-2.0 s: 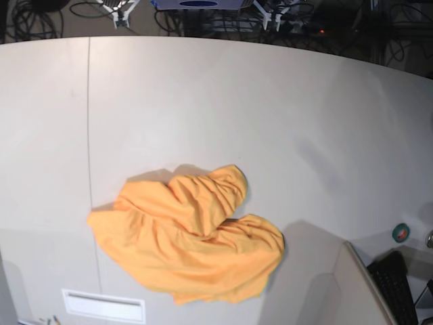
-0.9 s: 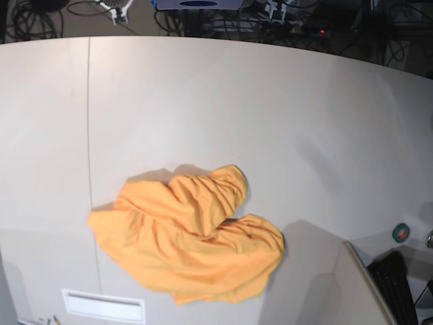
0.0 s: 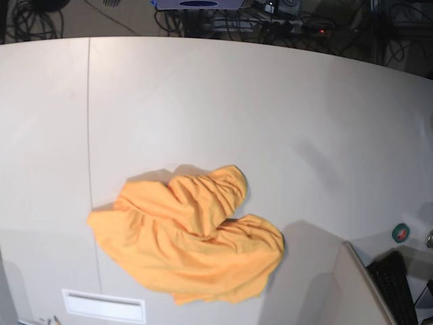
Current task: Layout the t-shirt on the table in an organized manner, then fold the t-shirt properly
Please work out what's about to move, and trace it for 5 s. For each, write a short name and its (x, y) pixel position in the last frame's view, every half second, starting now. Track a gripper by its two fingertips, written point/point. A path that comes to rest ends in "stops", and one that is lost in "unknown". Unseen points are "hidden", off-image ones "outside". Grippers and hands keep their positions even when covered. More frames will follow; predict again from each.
orange t-shirt: (191, 238) (191, 238) (191, 238) (191, 238) (191, 238) (192, 228) (199, 205) (202, 195) stops
robot's left gripper: outside (308, 23)/(307, 23) (300, 141)/(279, 140) (356, 125)/(338, 131) (378, 122)/(348, 132) (378, 132)/(349, 143) (319, 152)/(289, 153) (288, 136)/(288, 136) (270, 157)/(270, 157) (264, 149)/(263, 149) (293, 143)/(293, 143)
robot's right gripper: outside (104, 27)/(104, 27) (115, 160)/(91, 155) (180, 178)/(152, 177) (205, 188)/(178, 185) (192, 167)/(190, 167) (253, 127)/(229, 133) (150, 169)/(126, 166) (148, 170)/(124, 167) (112, 170)/(110, 170) (113, 122)/(111, 122)

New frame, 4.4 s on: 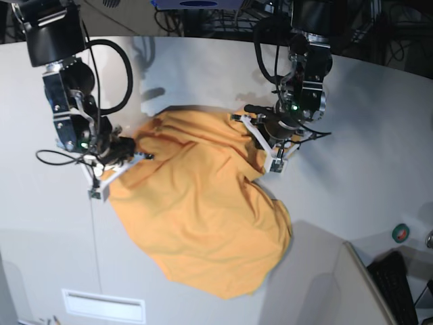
orange t-shirt: (201, 194) (203, 195) (204, 196) (206, 200) (201, 200) (192, 192) (191, 192) (191, 192) (191, 192) (192, 189) (194, 181)
robot's left gripper: (261, 142)/(261, 142) (278, 149)/(277, 149) (258, 134)/(258, 134) (337, 171)/(337, 171) (319, 146)/(319, 146) (399, 113)/(380, 125) (388, 110)/(362, 120) (386, 103)/(360, 112) (293, 105)/(283, 103) (269, 156)/(269, 156) (378, 108)/(354, 121)
robot's right gripper: (124, 167)/(123, 167) (115, 122)/(113, 122) (112, 132)/(110, 132) (99, 211)/(97, 210) (91, 177)/(89, 176) (93, 144)/(70, 140) (172, 158)/(147, 170) (180, 159)/(176, 161) (184, 147)/(183, 147) (190, 140)/(189, 140) (213, 67)/(213, 68)

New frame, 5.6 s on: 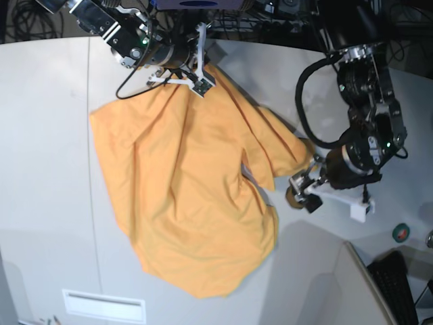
orange t-shirt: (194, 179) (194, 179) (194, 179) (194, 179) (194, 179) (194, 179) (193, 178) (195, 175) (202, 169) (208, 162) (209, 160)
robot's left gripper: (321, 174)/(293, 194) (282, 174)/(256, 198) (275, 181)/(258, 197) (289, 174)/(274, 192) (288, 172)/(272, 190) (274, 167)/(262, 178) (279, 177)/(278, 177) (333, 132)/(332, 132) (349, 96)/(348, 96) (347, 87)/(347, 88) (348, 84)/(347, 85)
robot's right gripper: (207, 66)/(207, 66) (208, 65)/(207, 66) (207, 65)/(206, 66) (207, 66)/(207, 66) (208, 65)/(207, 66) (207, 66)/(207, 66) (208, 69)/(208, 70) (184, 122)/(164, 129) (97, 137)/(79, 132) (143, 144)/(119, 141) (141, 136)/(118, 129)

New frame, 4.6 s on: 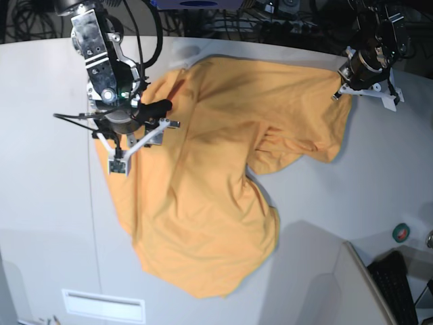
orange t-shirt: (210, 161) (209, 160) (207, 159) (206, 157) (204, 154) (202, 152) (201, 151) (201, 151) (201, 151) (201, 151) (197, 180)
robot's left gripper: (347, 88)/(347, 88) (347, 84)/(347, 85) (348, 85)/(347, 85) (348, 87)/(347, 87) (349, 87)/(348, 88) (349, 88)/(348, 88) (350, 88)/(349, 88) (349, 88)/(349, 88) (349, 88)/(349, 88) (349, 88)/(349, 88) (345, 202)/(345, 203)
robot's right gripper: (147, 148)/(122, 144) (140, 137)/(118, 130) (111, 120)/(110, 120) (109, 121)/(98, 118) (82, 107)/(80, 107) (75, 78)/(71, 75) (59, 113)/(48, 106) (70, 104)/(58, 98) (79, 101)/(70, 98) (75, 101)/(74, 100) (50, 180)/(49, 180)

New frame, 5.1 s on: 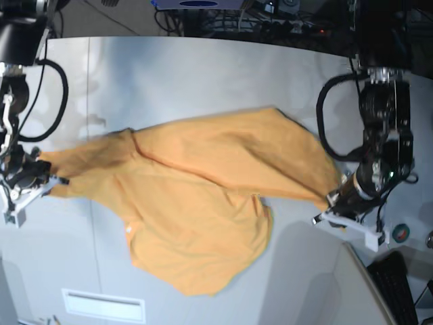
orange t-shirt: (196, 188) (183, 214) (169, 240) (156, 265) (161, 232) (167, 199) (170, 186) stops
robot's left gripper: (332, 225)/(331, 226) outside outside (278, 241)/(277, 241) (306, 157)/(305, 157) (305, 117)/(304, 117) (343, 112)/(312, 120) (356, 111)/(328, 119) (333, 96)/(307, 102) (309, 97)/(308, 97) (310, 96)/(309, 96)
robot's right gripper: (46, 199)/(45, 199) outside outside (17, 215)/(16, 215) (40, 134)/(39, 134) (44, 100)/(43, 100) (34, 91)/(27, 88) (43, 102)/(26, 96) (32, 90)/(22, 80) (55, 81)/(43, 74) (60, 70)/(53, 67)

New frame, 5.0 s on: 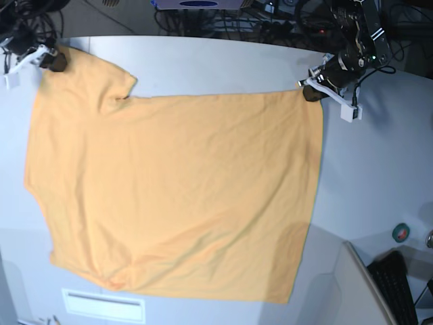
orange t-shirt: (170, 186) (177, 175) (182, 180) (183, 198) (183, 202) (184, 207) (184, 209) stops
robot's left gripper: (310, 96)/(309, 96) (328, 85)/(327, 85) (332, 130)/(331, 130) (325, 168)/(324, 169) (321, 190)/(320, 190) (324, 202)/(323, 202) (323, 201)/(322, 202) (325, 213)/(324, 213) (342, 205)/(313, 225) (342, 152)/(321, 173) (340, 140)/(319, 161)
robot's right gripper: (60, 70)/(53, 67) (50, 53)/(50, 53) (33, 128)/(33, 128) (45, 176)/(45, 176) (56, 199)/(56, 199) (54, 220)/(53, 220) (59, 223)/(59, 223) (58, 227)/(58, 227) (62, 227)/(51, 224) (33, 168)/(21, 154) (56, 154)/(47, 137)

